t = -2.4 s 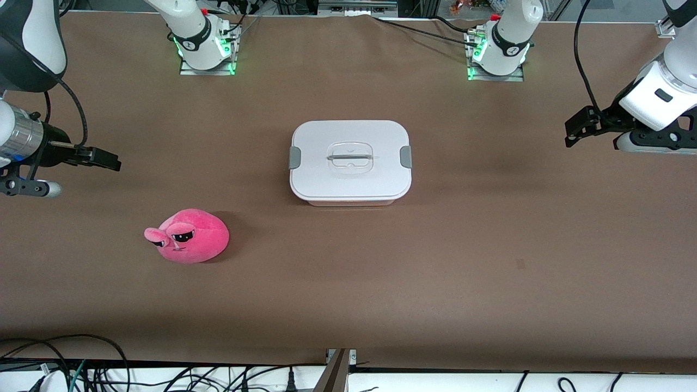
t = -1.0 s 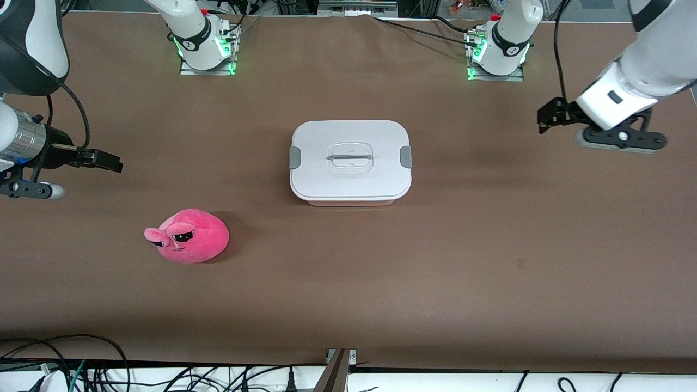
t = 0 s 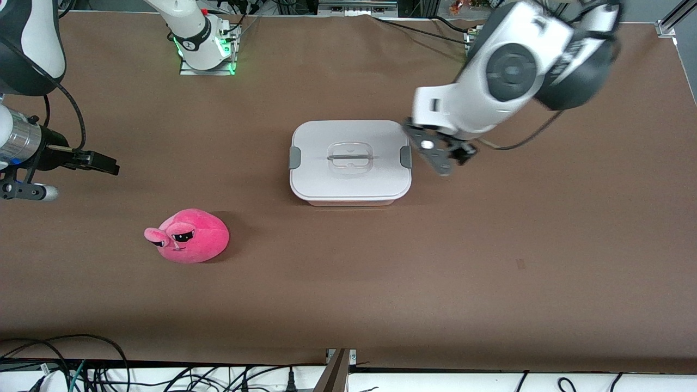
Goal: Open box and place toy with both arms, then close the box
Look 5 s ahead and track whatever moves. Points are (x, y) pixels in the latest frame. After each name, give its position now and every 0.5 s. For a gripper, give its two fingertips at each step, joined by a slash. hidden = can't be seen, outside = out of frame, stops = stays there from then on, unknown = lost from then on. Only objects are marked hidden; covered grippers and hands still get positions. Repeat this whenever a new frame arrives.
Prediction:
white box lid with grey clips: (351, 160) (351, 160) (351, 160) (351, 160) (351, 160) (363, 161) (417, 172) (462, 191) (507, 209) (529, 221) (529, 224)
robot's left gripper: (423, 126)/(447, 155) (361, 143)/(375, 172) (349, 149)/(357, 176) (349, 156)/(352, 167) (352, 157)/(352, 160) (360, 146)/(361, 148) (416, 163)/(417, 165) (492, 197)/(493, 199) (527, 210)/(528, 212) (533, 219)/(533, 221) (530, 222)/(529, 224)
robot's right gripper: (77, 166)/(115, 171) (69, 167)/(108, 172) (58, 166)/(97, 172) (34, 163)/(74, 170) (54, 176)/(94, 181) (110, 201)/(147, 202) (141, 216)/(174, 216) (149, 223)/(181, 224) (160, 228)/(188, 228) (175, 229)/(178, 229) (174, 231)/(176, 231)

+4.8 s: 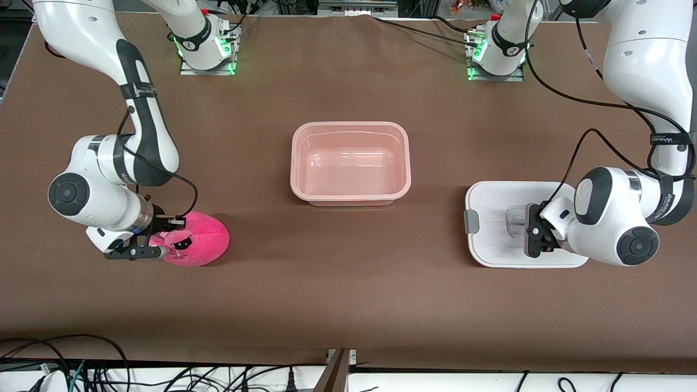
pink plush toy: (192, 238) (209, 218) (225, 198) (242, 178) (267, 154) (270, 145) (269, 147) (278, 150) (295, 150) (313, 150) (325, 156)
robot's right gripper: (175, 230)/(177, 230) (183, 226)/(185, 226) (218, 199)/(220, 198) (226, 168)/(228, 167) (268, 132)/(270, 131) (260, 130)/(262, 129) (262, 140)/(264, 138) (283, 139)/(285, 138) (319, 141)/(321, 140) (331, 148)/(335, 144) (334, 127)/(355, 110)

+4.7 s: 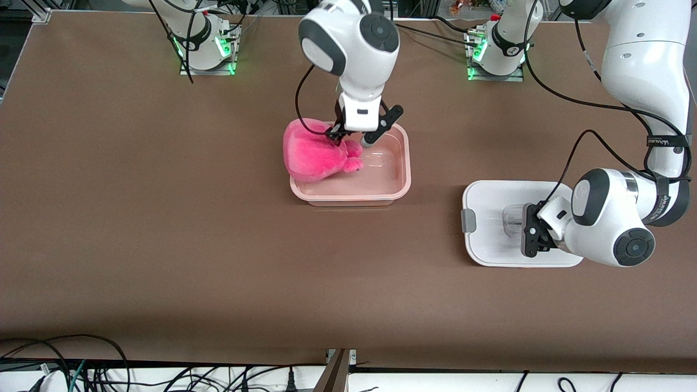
white box lid with grey clips: (526, 223) (525, 223) (513, 220) (473, 207) (403, 176) (353, 155) (348, 157) stops
pink plush toy: (320, 150) (328, 161) (333, 168) (333, 168) (333, 168) (333, 168) hidden hidden hidden hidden hidden
robot's left gripper: (527, 222)/(527, 224) (527, 222)/(527, 224) (520, 222)/(520, 224) (475, 204)/(475, 206) (397, 167)/(397, 169) (346, 150)/(346, 152) (350, 155)/(350, 157) stops
robot's right gripper: (336, 143)/(347, 133) (328, 124)/(354, 104) (304, 141)/(333, 122) (204, 188)/(245, 178) (113, 213)/(156, 212) (65, 193)/(108, 198) (56, 160)/(100, 166) (51, 157)/(92, 164) (46, 151)/(84, 160) (20, 130)/(62, 135) (28, 134)/(68, 139)

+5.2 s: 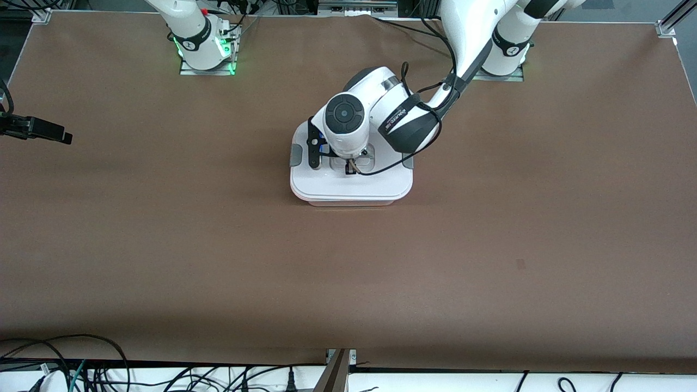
robot's left gripper: (351, 156)/(351, 158) (351, 156)/(351, 158) (350, 157)/(350, 159) (348, 155)/(349, 157) (349, 156)/(349, 158) (347, 148)/(349, 165) (376, 136)/(387, 168) (453, 144)/(484, 170) (521, 147)/(567, 163) (554, 146)/(600, 153) (547, 137)/(591, 140)

